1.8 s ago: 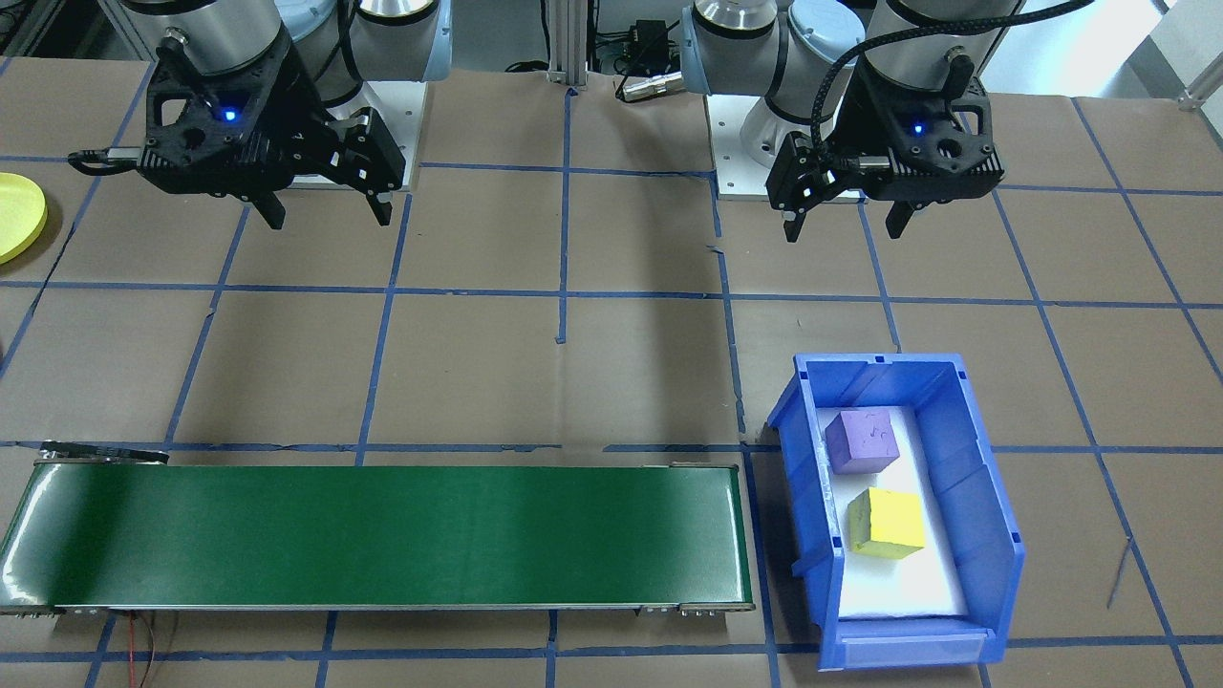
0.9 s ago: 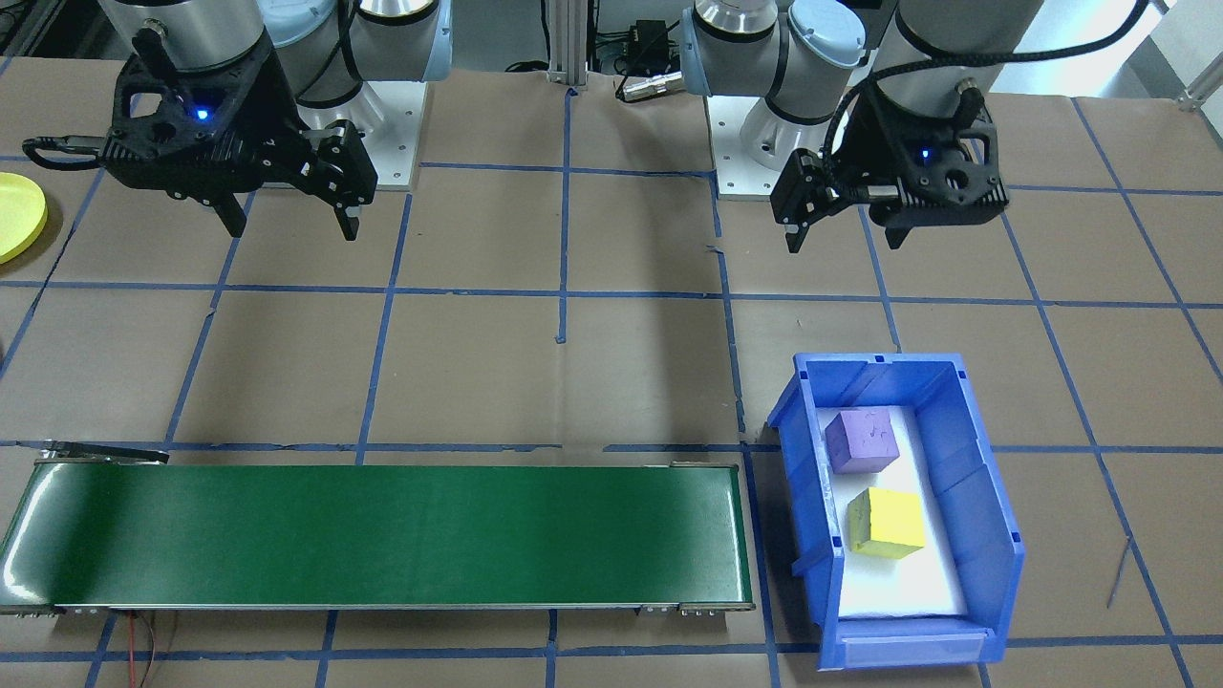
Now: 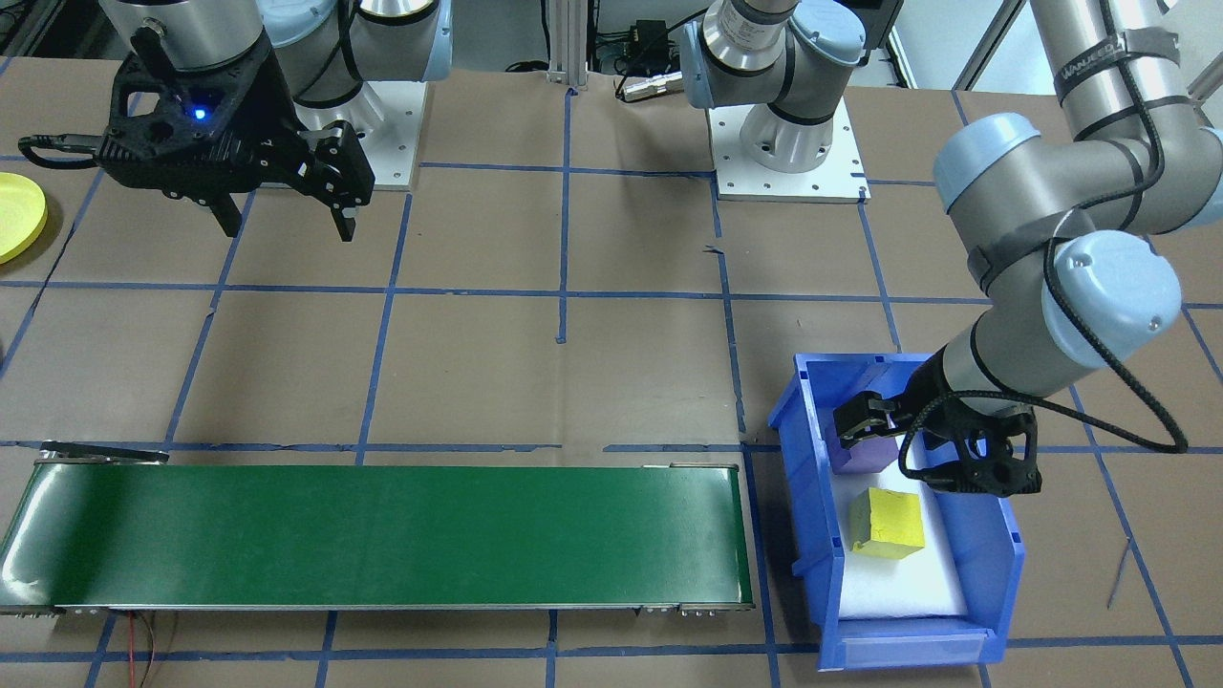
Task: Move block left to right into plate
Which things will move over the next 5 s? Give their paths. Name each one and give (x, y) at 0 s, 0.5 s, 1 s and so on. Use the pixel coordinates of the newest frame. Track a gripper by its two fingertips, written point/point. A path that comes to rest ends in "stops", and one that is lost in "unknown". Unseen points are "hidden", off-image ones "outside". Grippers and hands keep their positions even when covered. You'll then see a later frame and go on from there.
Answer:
purple cube: (862, 440) (862, 440) (862, 440) (862, 440) (856, 444) (845, 452) (818, 465) (719, 501) (696, 510) (669, 510) (642, 510)
robot's left gripper: (925, 441)/(847, 440) (923, 461)/(850, 460) (908, 460)/(839, 459) (872, 457)/(855, 457) (889, 454)/(875, 455) (919, 446)/(902, 447) (818, 465)/(798, 466) (730, 504)/(705, 503) (716, 513)/(679, 511) (724, 512)/(644, 508) (757, 483)/(670, 478)

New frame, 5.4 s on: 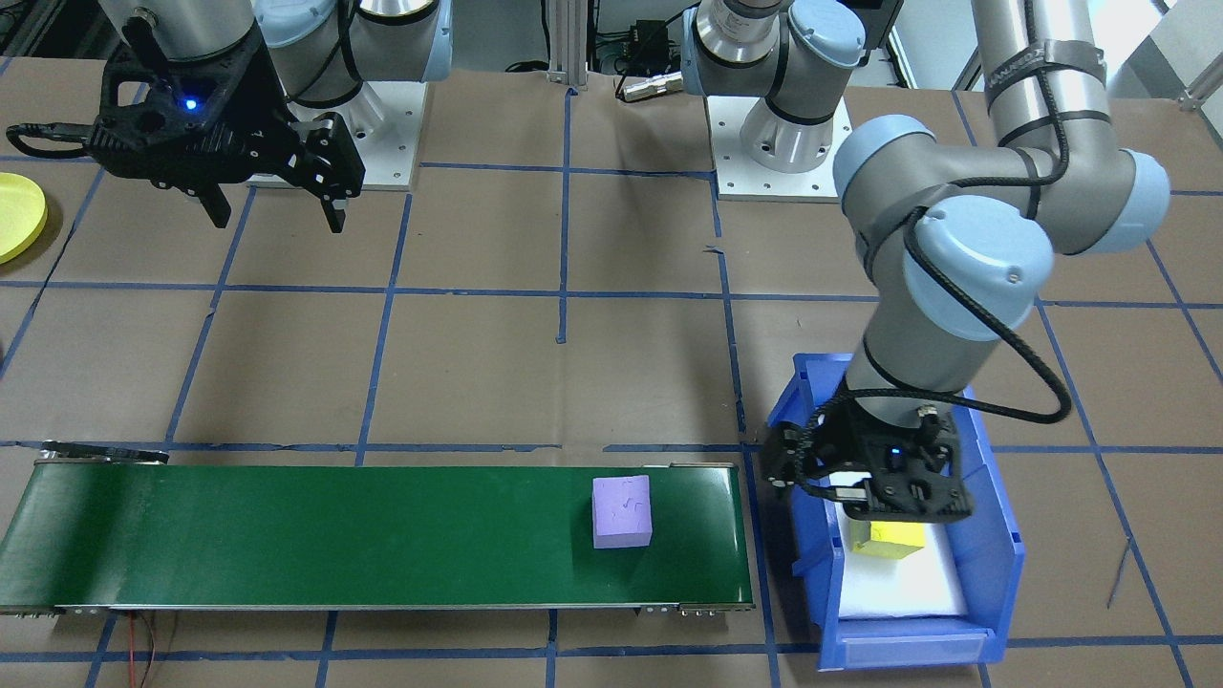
purple cube: (621, 510) (592, 511) (563, 512) (533, 512) (502, 512) (472, 512) (442, 512) (412, 512) (383, 512) (353, 512) (324, 512)
yellow cube: (887, 522) (887, 522) (887, 522) (891, 523) (901, 526) (885, 521) (818, 501) (756, 492) (706, 509) (690, 516) (682, 520)
robot's left gripper: (872, 496)/(782, 493) (979, 519)/(892, 513) (939, 514)/(862, 507) (913, 515)/(855, 511) (894, 529)/(878, 528) (922, 518)/(904, 518) (856, 483)/(837, 485) (754, 483)/(735, 485) (710, 500)/(692, 502) (711, 516)/(682, 517) (731, 511)/(659, 515)
robot's right gripper: (336, 225)/(229, 221) (338, 235)/(230, 230) (337, 265)/(229, 261) (316, 271)/(206, 265) (296, 294)/(185, 288) (244, 355)/(128, 351) (145, 391)/(32, 397) (29, 394)/outside (11, 394)/outside (9, 393)/outside (17, 409)/outside

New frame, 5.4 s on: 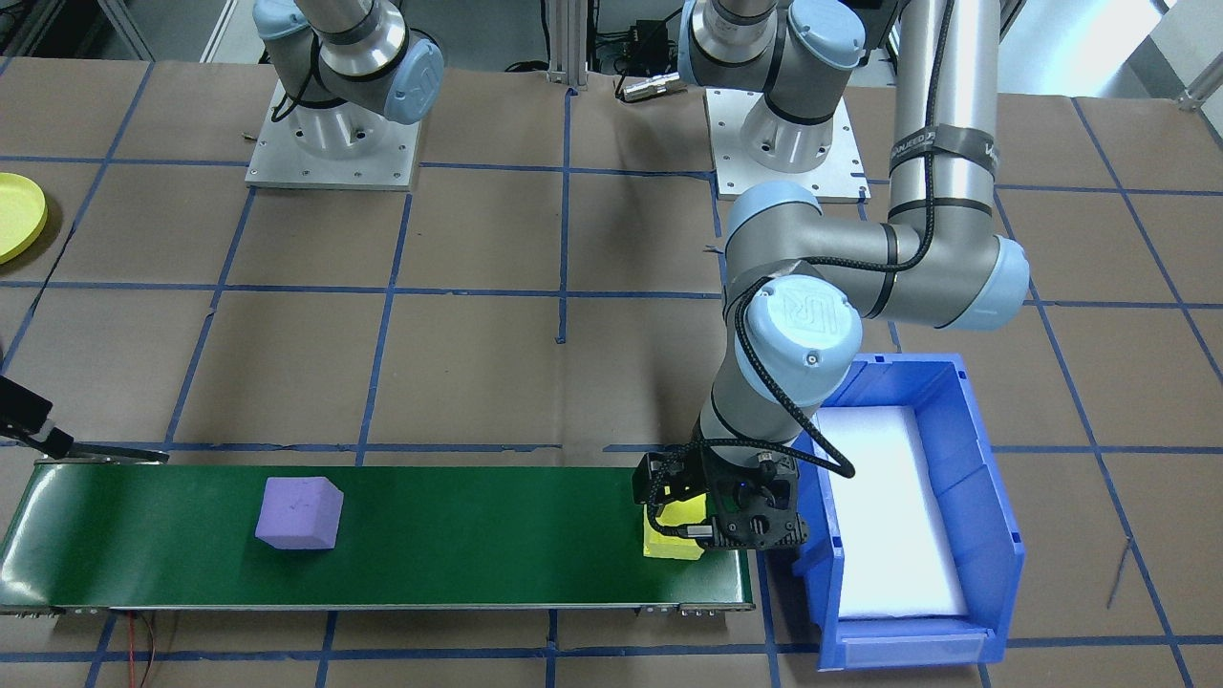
purple cube: (300, 512) (269, 512) (239, 512) (211, 512) (183, 513) (156, 515) (136, 516) hidden hidden hidden hidden
yellow cube: (675, 524) (645, 523) (616, 522) (588, 522) (560, 522) (532, 522) (503, 522) (474, 522) (444, 522) (415, 522) (386, 522)
robot's left gripper: (741, 506)/(659, 509) (787, 435)/(698, 439) (892, 311)/(798, 315) (929, 232)/(831, 234) (917, 230)/(820, 230) stops
robot's right gripper: (71, 452)/outside (128, 458)/(53, 474) (135, 472)/(60, 482) (184, 490)/(112, 493) (207, 500)/(137, 500) (199, 504)/(155, 503) (146, 508)/(123, 507) outside outside outside outside

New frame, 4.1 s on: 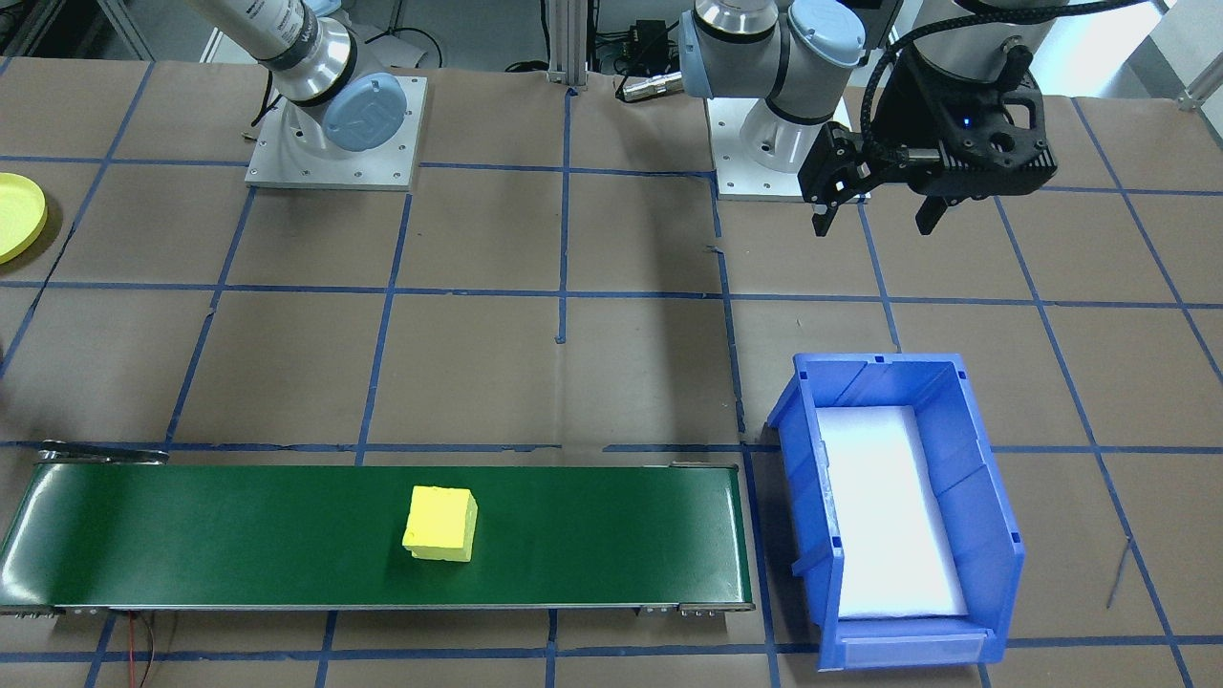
yellow cube: (440, 522) (410, 522) (381, 522) (352, 522) (321, 522) (291, 522) (260, 522) (229, 522) (201, 522) (185, 524) (169, 527)
robot's right gripper: outside outside outside outside outside outside (56, 471)/outside (187, 491)/(100, 488) (220, 501)/(139, 499) (236, 521)/(164, 520) (204, 529)/(175, 529)

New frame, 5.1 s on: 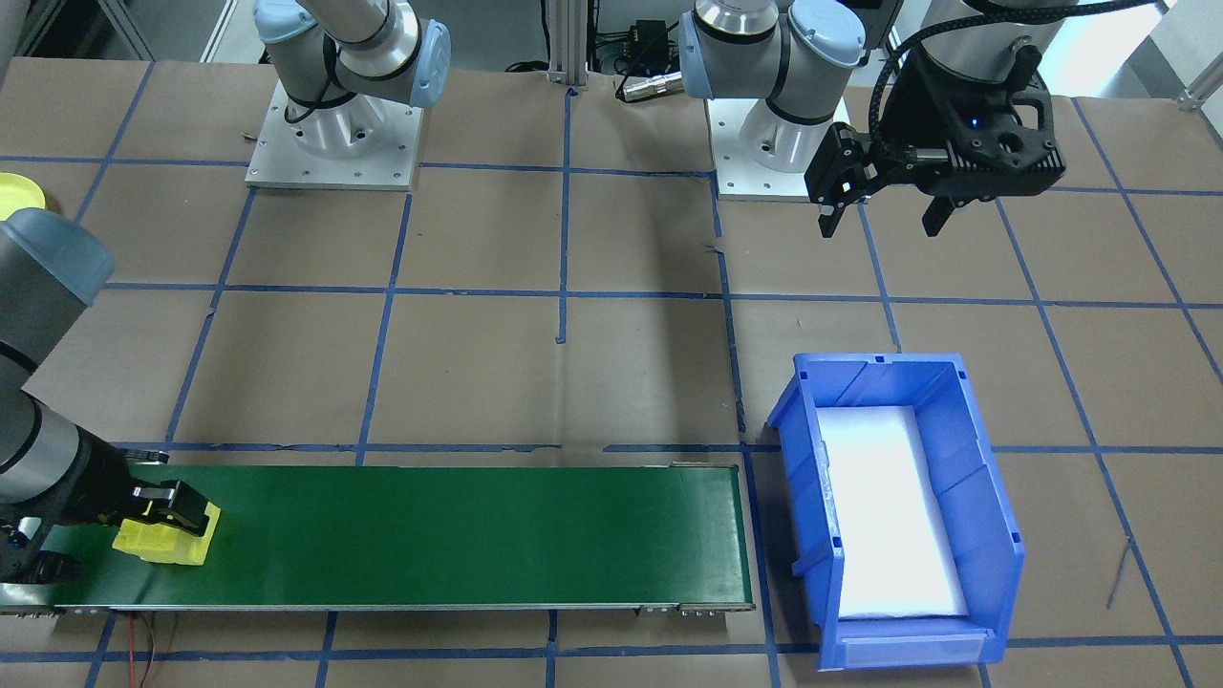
yellow cube: (166, 527) hidden hidden hidden hidden hidden hidden (0, 218) (0, 218) hidden hidden
robot's right gripper: (194, 530)/(165, 528) (60, 500)/(30, 499) outside outside outside outside outside outside outside outside (129, 292)/(23, 281)

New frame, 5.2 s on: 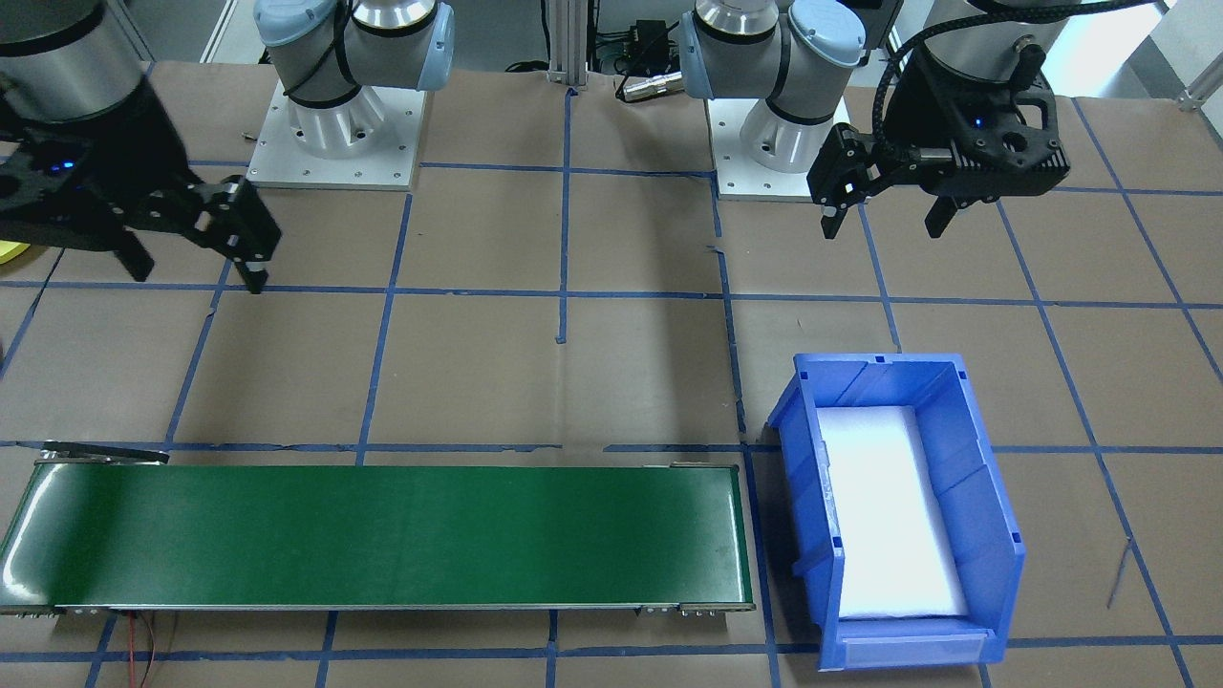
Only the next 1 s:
robot's right gripper: (264, 285)/(158, 274) (383, 263)/(281, 253) (391, 250)/(292, 240)

